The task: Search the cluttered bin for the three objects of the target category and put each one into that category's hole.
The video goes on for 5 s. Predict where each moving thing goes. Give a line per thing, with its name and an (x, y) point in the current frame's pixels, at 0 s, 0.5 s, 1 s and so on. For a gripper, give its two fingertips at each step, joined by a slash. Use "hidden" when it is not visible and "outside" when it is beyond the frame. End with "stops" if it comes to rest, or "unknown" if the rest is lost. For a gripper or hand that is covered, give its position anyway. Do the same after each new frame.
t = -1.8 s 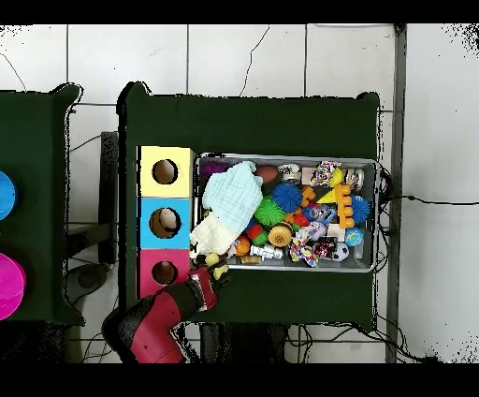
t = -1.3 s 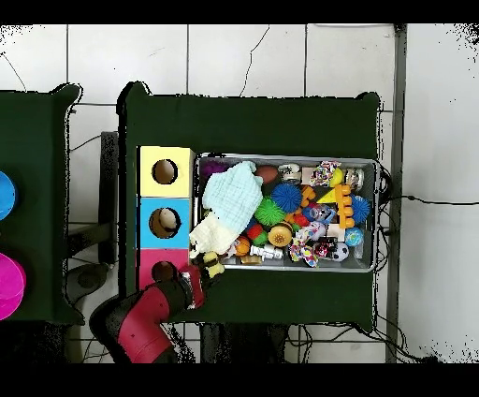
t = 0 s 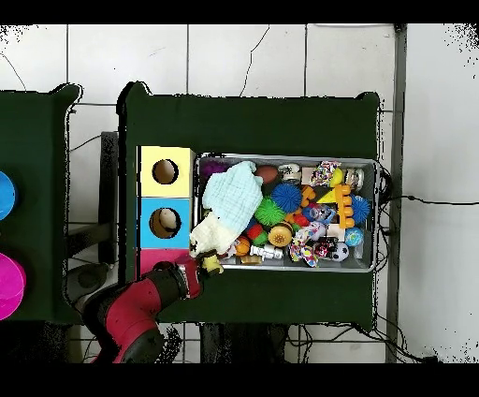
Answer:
robot gripper: (214, 259)/(221, 269) (214, 259)/(221, 269) (214, 260)/(220, 270) (212, 259)/(219, 270) (210, 259)/(218, 269) (208, 259)/(218, 268) (208, 260)/(218, 269) (208, 262)/(217, 271) (209, 262)/(220, 272) (211, 258)/(221, 267) (205, 255)/(214, 263)

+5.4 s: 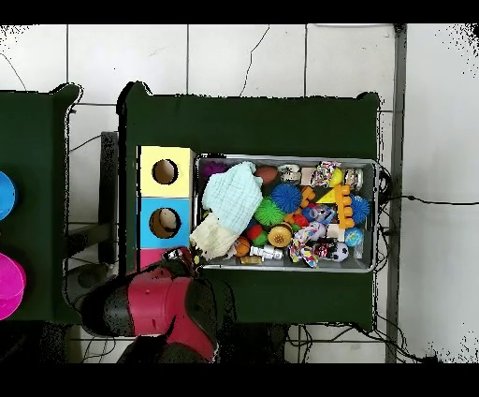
small yellow toy: (195, 261) (173, 262) (168, 265) (169, 267) (166, 269) hidden hidden (165, 270) stops
robot gripper: (190, 255)/(198, 263) (168, 257)/(177, 265) (163, 259)/(172, 268) (164, 261)/(173, 270) (161, 259)/(174, 273) (176, 250)/(189, 263) (210, 227)/(222, 240) (242, 211)/(254, 224) (263, 205)/(275, 218) (274, 205)/(286, 218) (283, 206)/(295, 219)

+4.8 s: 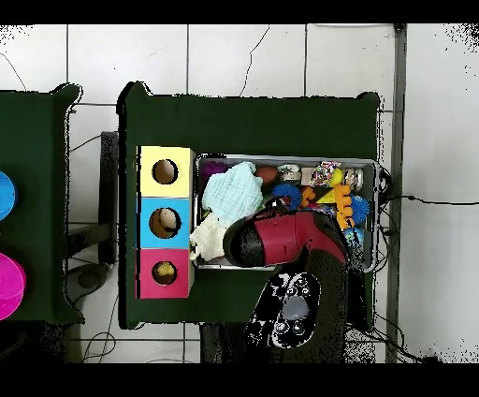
long orange building block: (344, 207) (344, 207) (344, 207) (344, 207) (344, 207) (344, 207) (346, 200) (366, 196) (362, 196) (347, 197) (341, 195)
yellow wedge: (328, 198) (328, 198) (328, 198) (328, 198) (328, 198) (328, 198) (327, 193) (326, 192) (325, 192) (322, 190) (319, 190)
blue spiky ball: (286, 198) (286, 198) (286, 198) (286, 198) (286, 198) (286, 198) (286, 198) (288, 197) (287, 197) (283, 196) (269, 193)
small orange building block: (307, 197) (307, 197) (307, 197) (307, 197) (307, 197) (307, 197) (307, 197) (309, 196) (308, 196) (301, 195) (289, 193)
multicoloured crumpled wrapper: (325, 174) (325, 174) (325, 174) (325, 174) (325, 174) (325, 174) (315, 173) stops
robot gripper: (280, 205)/(292, 218) (286, 206)/(298, 219) (295, 208)/(307, 220) (310, 210)/(322, 222) (320, 214)/(332, 225) (325, 217)/(337, 228) (329, 212)/(341, 223) (341, 209)/(345, 224) (336, 210)/(338, 226) (312, 210)/(314, 226) (281, 208)/(284, 223)

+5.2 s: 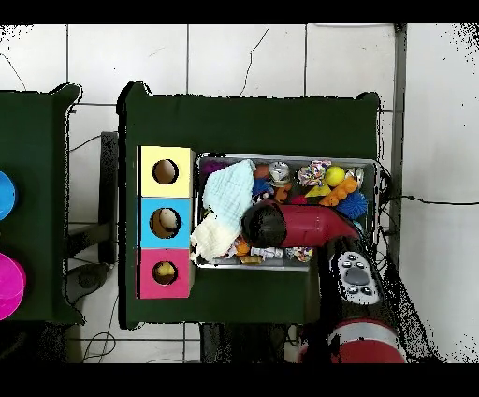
blue spiky ball: (261, 191) (270, 193) stops
robot gripper: (264, 206)/(268, 222) (254, 217)/(261, 231) (254, 219)/(262, 233) (273, 221)/(277, 235) (292, 223)/(295, 238) (288, 222)/(291, 237) (269, 215)/(272, 230) (258, 210)/(261, 225) (254, 206)/(257, 221) (257, 202)/(260, 217) (266, 198)/(269, 213)

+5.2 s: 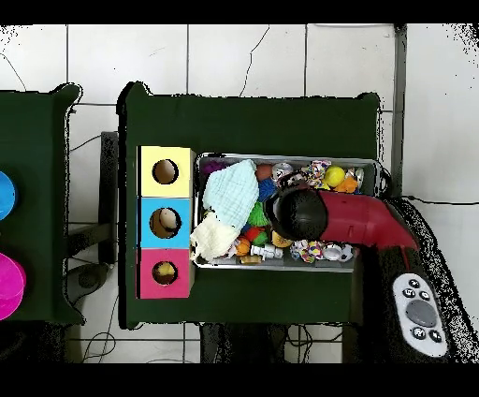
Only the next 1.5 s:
robot gripper: (270, 197)/(273, 212) (287, 188)/(289, 203) (281, 187)/(282, 202) (269, 189)/(270, 204)

